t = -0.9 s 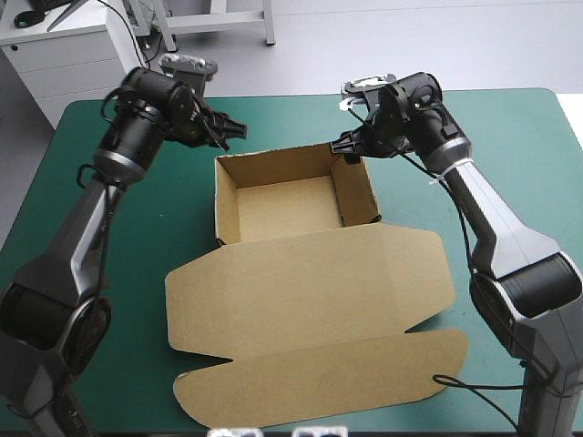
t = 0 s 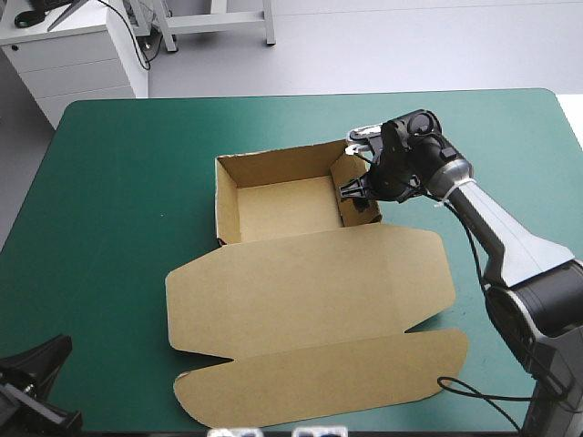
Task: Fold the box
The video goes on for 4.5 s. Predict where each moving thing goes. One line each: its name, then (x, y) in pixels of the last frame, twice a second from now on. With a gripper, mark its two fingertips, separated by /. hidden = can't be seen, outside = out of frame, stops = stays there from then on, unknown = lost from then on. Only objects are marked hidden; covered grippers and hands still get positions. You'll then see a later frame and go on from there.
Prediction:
brown cardboard box: (310, 287) (313, 286) (338, 278) (397, 260) (456, 242) (490, 231) stops
left gripper: (0, 369)/(67, 337) (23, 377)/(95, 347) (36, 382)/(112, 352) (36, 382)/(112, 352) (36, 382)/(112, 352) (36, 382)/(112, 352) (36, 382)/(112, 352) (36, 383)/(112, 353) (36, 387)/(112, 357) (36, 391)/(112, 362)
right gripper: (361, 211)/(388, 198) (366, 210)/(381, 205) (398, 209)/(404, 208) (466, 206)/(473, 206) (535, 204)/(541, 205) (564, 189)/(575, 192) (539, 157)/(562, 163) (505, 176)/(547, 181) (491, 259)/(552, 266) (513, 346)/(581, 364)

